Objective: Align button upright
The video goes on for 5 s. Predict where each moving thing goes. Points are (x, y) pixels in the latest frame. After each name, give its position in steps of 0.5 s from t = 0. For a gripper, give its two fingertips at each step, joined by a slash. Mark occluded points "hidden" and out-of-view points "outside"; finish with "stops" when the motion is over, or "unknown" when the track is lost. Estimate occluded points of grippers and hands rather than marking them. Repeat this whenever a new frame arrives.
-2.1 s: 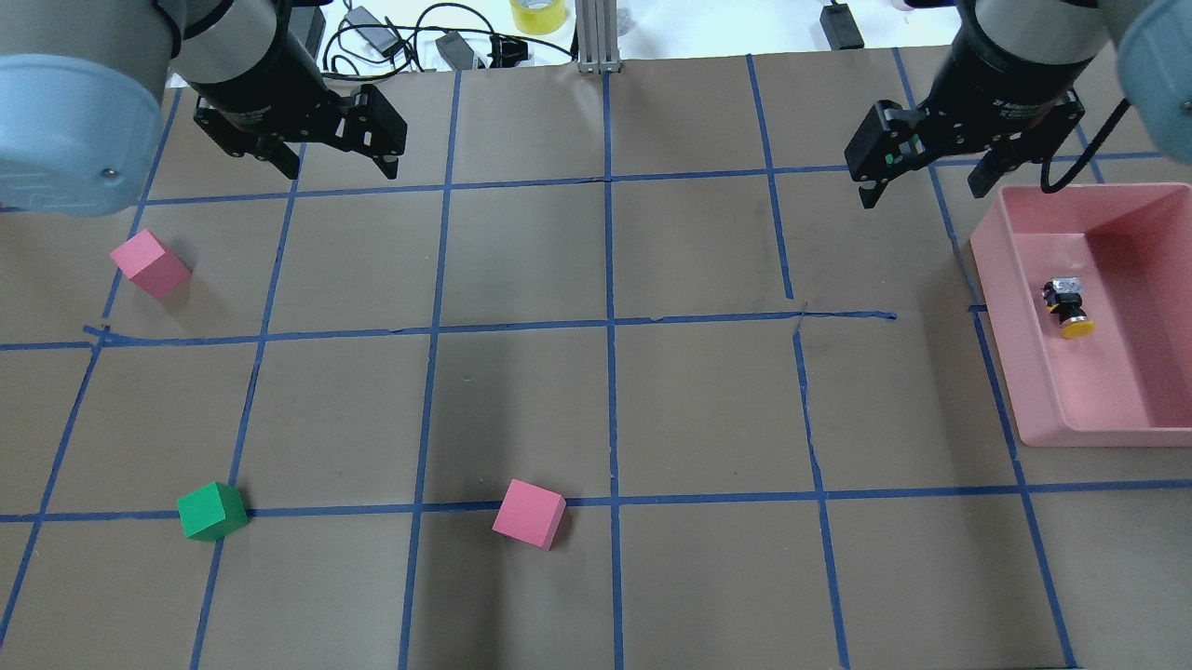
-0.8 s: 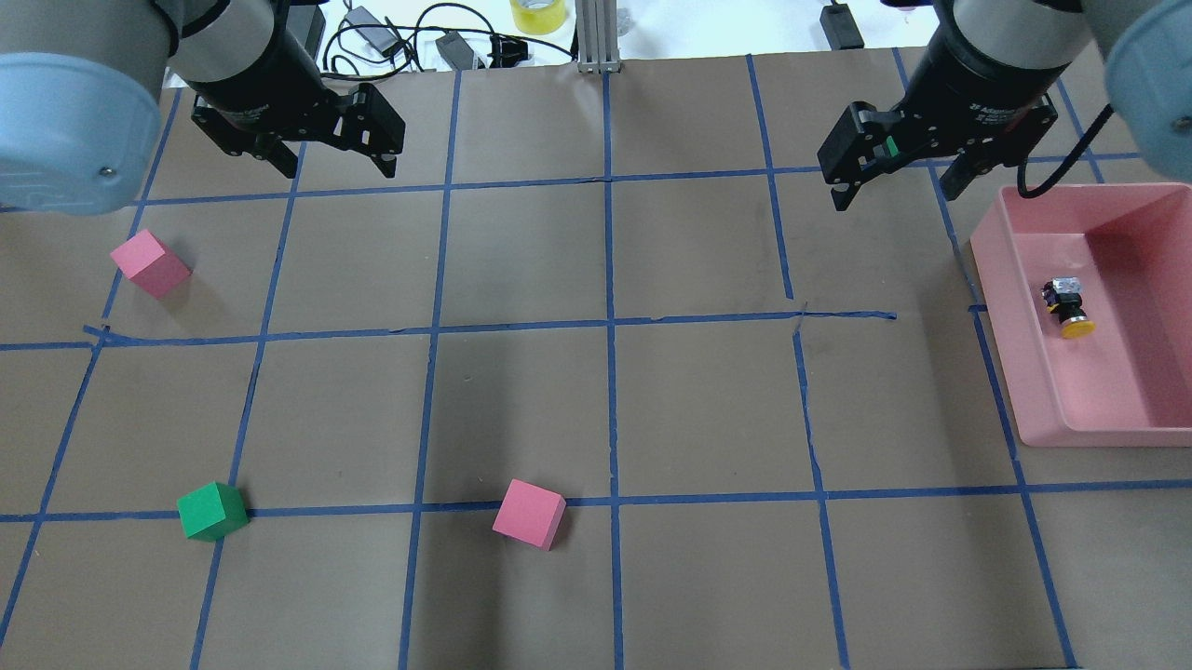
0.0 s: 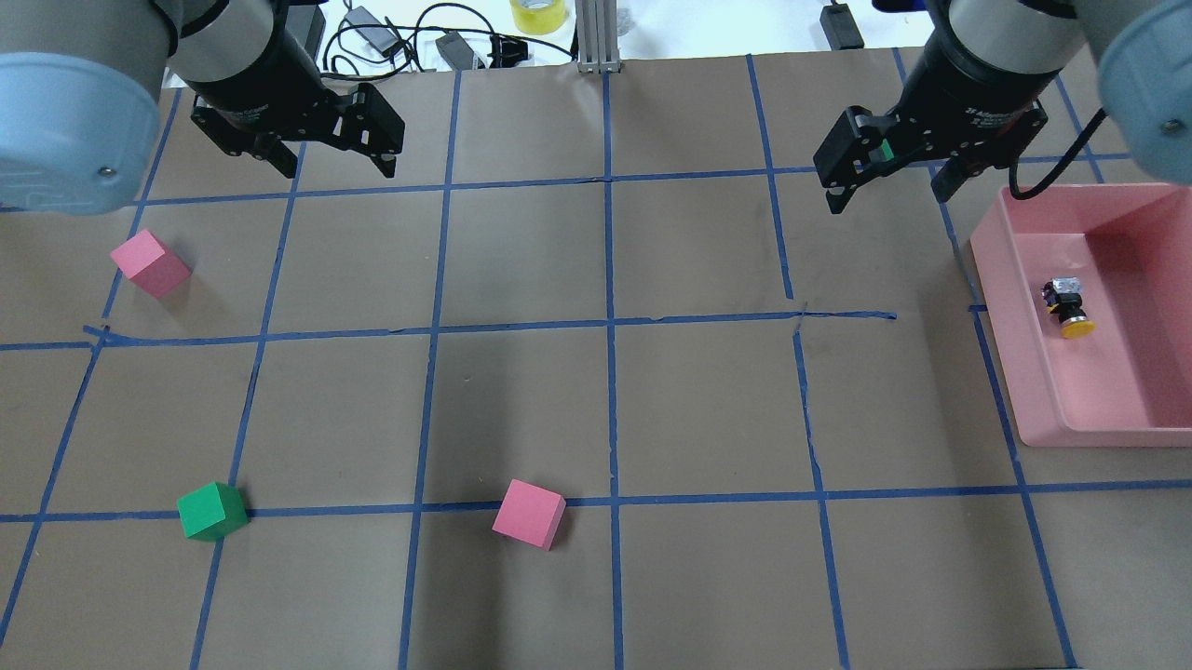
yellow-capped black push button: (1067, 307) (1067, 307) (1067, 307) (1067, 307) (1067, 307) (1067, 307) (1068, 307) (1072, 307) (1061, 287) (1071, 242) (1063, 206)
robot's right gripper: (837, 204)/(934, 195) (933, 208)/(1031, 205) (1063, 198)/(1158, 202) (1085, 234)/(1173, 241) (1054, 288)/(1133, 297) (1052, 308)/(1129, 317) (1059, 319)/(1135, 329) (1062, 331)/(1122, 342) (1088, 317)/(1094, 318) (1115, 267)/(1119, 267) (1122, 233)/(1126, 234)

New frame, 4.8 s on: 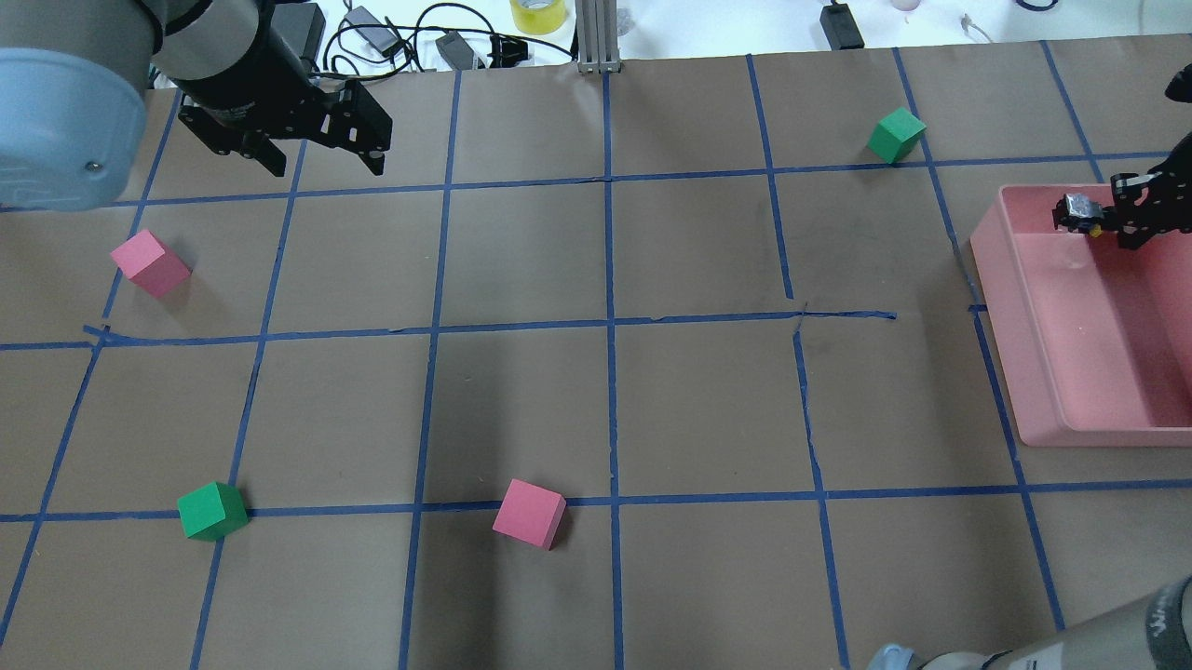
yellow-capped black push button: (1078, 214) (1019, 193) (871, 178) (726, 186) hidden hidden (594, 246) (593, 259) (592, 279) stops
robot's left gripper: (286, 169)/(376, 166) (285, 169)/(376, 166) (284, 169)/(375, 166) (280, 168)/(370, 165) (279, 168)/(370, 165) (279, 168)/(369, 165) (279, 169)/(369, 166) (280, 171)/(370, 168) (295, 186)/(382, 183) (313, 213)/(396, 212) (341, 263)/(421, 259)
robot's right gripper: (1125, 241)/(1130, 242) (1064, 214)/(1069, 215) (906, 206)/(910, 207) (742, 221)/(745, 224) (647, 238)/(649, 241) (606, 257)/(607, 260) (582, 265)/(583, 268) (571, 279)/(572, 282) (579, 303)/(579, 307) (573, 283)/(584, 319) (593, 244)/(634, 288)

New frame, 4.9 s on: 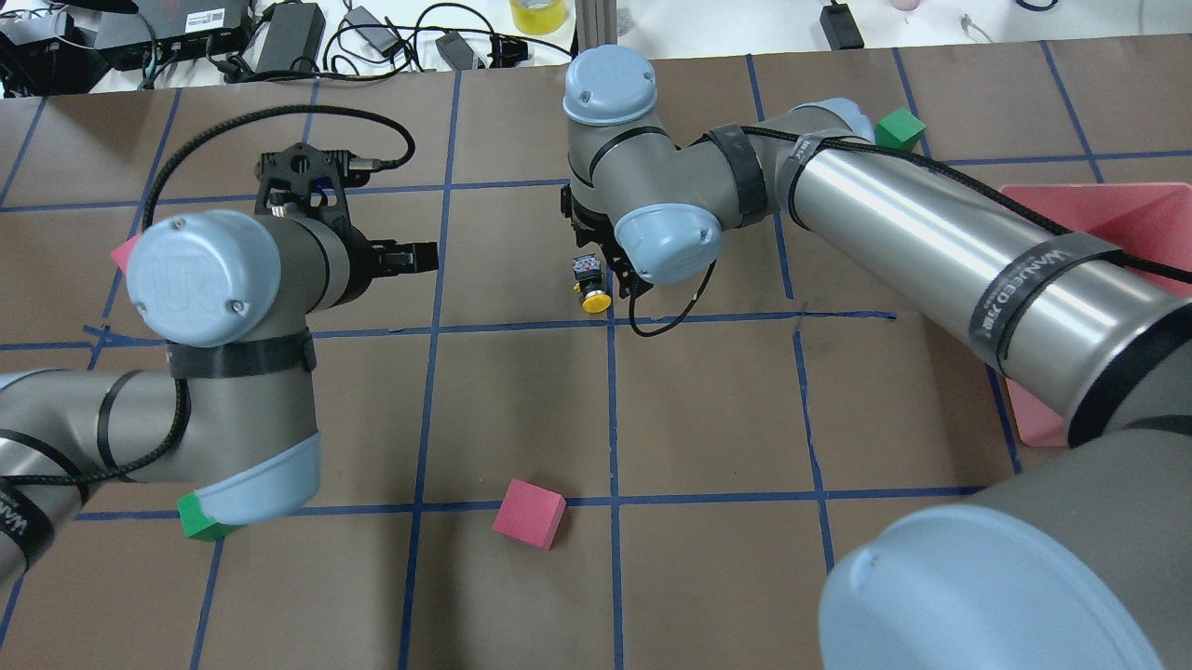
yellow-capped black push button: (590, 283) (590, 283) (590, 283) (590, 283) (590, 283) hidden hidden hidden hidden hidden (587, 246)
robot's left gripper: (338, 257)/(418, 253) (378, 321)/(454, 314) (457, 337)/(532, 339) (524, 362)/(594, 373) (546, 341)/(609, 351) (553, 310)/(611, 317) (567, 297)/(623, 295) (571, 301)/(619, 299) (584, 293)/(611, 292) (583, 263)/(611, 266) (573, 259)/(602, 262)
robot's right gripper: (588, 248)/(625, 293) (661, 235)/(731, 250) (730, 232)/(809, 223) (748, 232)/(834, 215) (749, 215)/(836, 192) (777, 186)/(866, 176) (805, 192)/(899, 180) (815, 200)/(913, 194) stops

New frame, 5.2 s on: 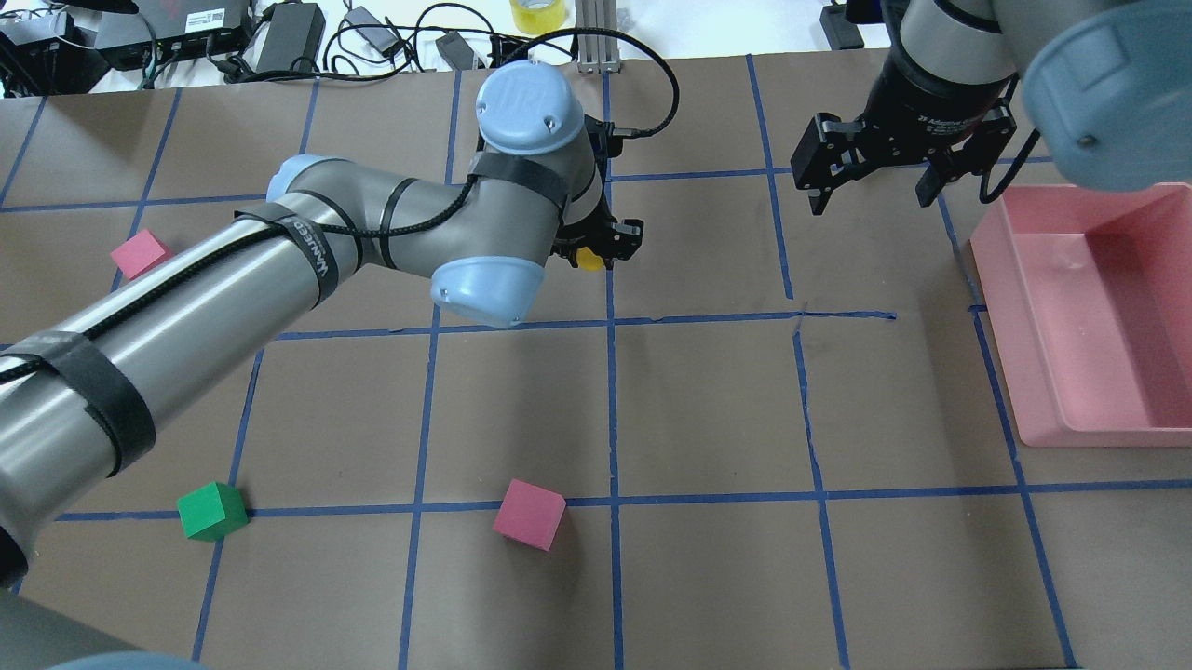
yellow-capped black push button: (587, 246) (599, 263) (610, 279) (619, 291) (622, 302) stops
robot's left gripper: (577, 260)/(606, 261) (593, 276)/(621, 269) (603, 292)/(630, 280) (615, 306)/(641, 291) (614, 319)/(639, 305) (609, 326)/(639, 309) (566, 309)/(628, 281) (447, 275)/(518, 267) (360, 266)/(444, 272) (302, 230)/(396, 241) (296, 206)/(390, 219)
robot's right gripper: (818, 206)/(916, 199) (818, 207)/(916, 200) (822, 209)/(921, 201) (831, 214)/(930, 205) (832, 215)/(931, 205) (832, 215)/(931, 206) (832, 220)/(931, 211) (835, 223)/(934, 213) (831, 224)/(930, 214) (808, 236)/(906, 230) (806, 239)/(904, 234)

